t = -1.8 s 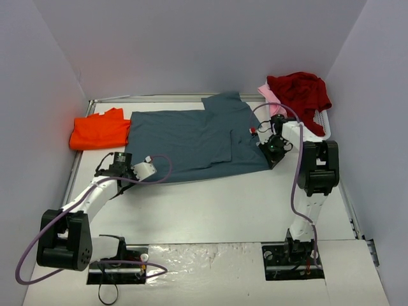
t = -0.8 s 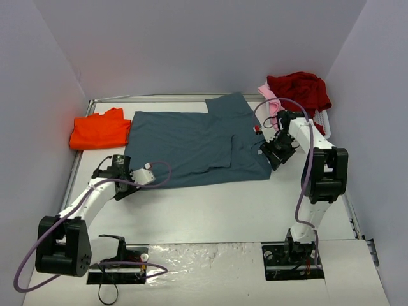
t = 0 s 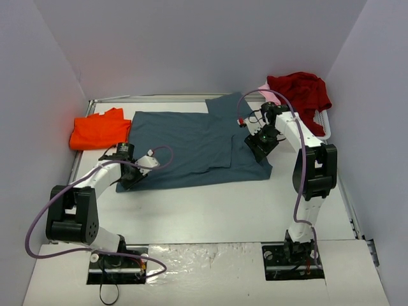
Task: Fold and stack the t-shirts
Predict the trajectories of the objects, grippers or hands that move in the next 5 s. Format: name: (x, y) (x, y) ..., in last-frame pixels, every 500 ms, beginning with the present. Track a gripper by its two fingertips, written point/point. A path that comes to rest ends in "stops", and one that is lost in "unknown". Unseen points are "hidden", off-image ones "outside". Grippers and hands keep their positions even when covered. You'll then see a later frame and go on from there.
left gripper: (120, 185)/(126, 190) (121, 186)/(125, 189) (119, 177)/(122, 179) (122, 172)/(125, 174) (129, 168)/(131, 170) (133, 166)/(135, 168) stops
right gripper: (249, 147)/(259, 163) (250, 148)/(259, 163) (249, 148)/(258, 163) (249, 149)/(258, 163) (248, 149)/(258, 164) (242, 144)/(251, 160) (234, 148)/(242, 162) (238, 149)/(244, 160) (243, 146)/(249, 156) (249, 144)/(253, 152) (253, 144)/(256, 150)

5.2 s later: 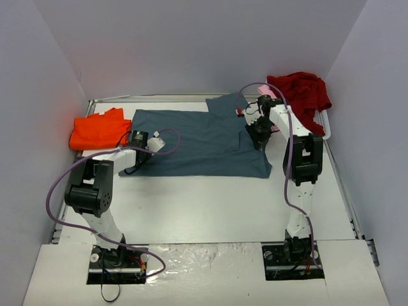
left gripper: (136, 166)/(138, 168) (137, 166)/(140, 168) (137, 166)/(140, 168) (133, 163)/(136, 164) (129, 163)/(133, 165) (127, 165)/(130, 167) stops
right gripper: (254, 144)/(257, 150) (249, 144)/(254, 155) (246, 139)/(254, 152) (240, 127)/(249, 143) (228, 135)/(237, 150) (221, 142)/(230, 155) (224, 143)/(230, 153) (225, 138)/(230, 148) (221, 133)/(230, 144) stops

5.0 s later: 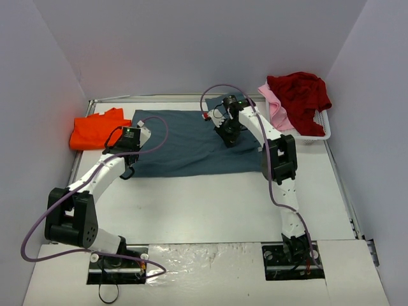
right gripper: (220, 136)/(228, 147) (217, 134)/(227, 146) (218, 134)/(227, 146) (219, 133)/(228, 145) (220, 135)/(229, 146) (221, 136)/(229, 147) (220, 133)/(228, 143) (219, 129)/(225, 137) (218, 128)/(222, 133) (215, 130)/(219, 134) (213, 130)/(218, 135)

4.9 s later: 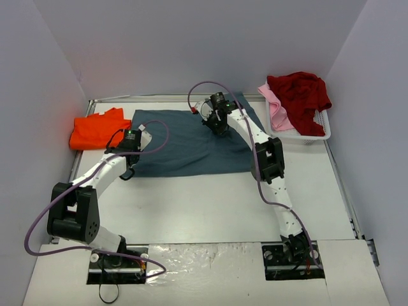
left gripper: (127, 167)/(130, 169) (127, 167)/(130, 169) (127, 167)/(130, 169) (128, 173)/(131, 176) (129, 178)/(133, 182) (128, 179)/(132, 183) (127, 178)/(130, 180) (127, 179)/(129, 182) (126, 181)/(128, 184) (126, 182)/(128, 185) (123, 187)/(126, 190)
right gripper: (215, 131)/(219, 135) (207, 128)/(216, 135) (205, 119)/(217, 130) (222, 130)/(235, 144) (240, 142)/(254, 157) (249, 149)/(262, 165) (249, 150)/(262, 166) (248, 156)/(262, 172) (247, 162)/(260, 178) (258, 165)/(266, 175) (268, 172)/(272, 176)

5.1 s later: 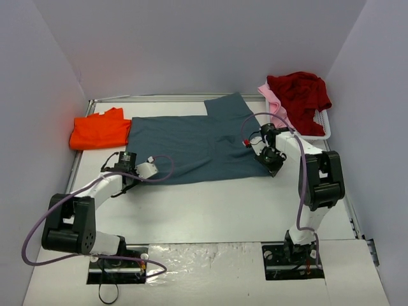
dark teal t-shirt: (198, 143) (200, 152) (203, 160) (205, 166) stops
left gripper: (122, 189)/(125, 191) (118, 193)/(122, 198) (114, 198)/(118, 204) (112, 198)/(116, 206) (117, 171)/(124, 179) (128, 138)/(141, 145) (130, 132)/(143, 135) (134, 131)/(148, 134) (131, 134)/(144, 137) stops
right gripper: (270, 173)/(273, 177) (269, 176)/(277, 184) (267, 178)/(280, 191) (265, 173)/(282, 190) (258, 137)/(273, 157) (241, 136)/(247, 156) (240, 149)/(247, 168) (239, 150)/(247, 171) stops

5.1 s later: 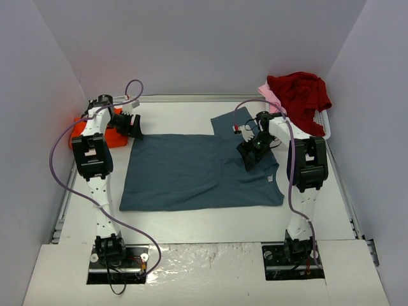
right gripper: (239, 151)/(247, 171) (239, 151)/(247, 171) (239, 151)/(248, 171) (240, 150)/(248, 170) (239, 142)/(248, 162) (237, 105)/(245, 123) (233, 99)/(242, 116) (231, 102)/(239, 117) (232, 102)/(239, 117) (236, 101)/(241, 117) (238, 100)/(242, 117)

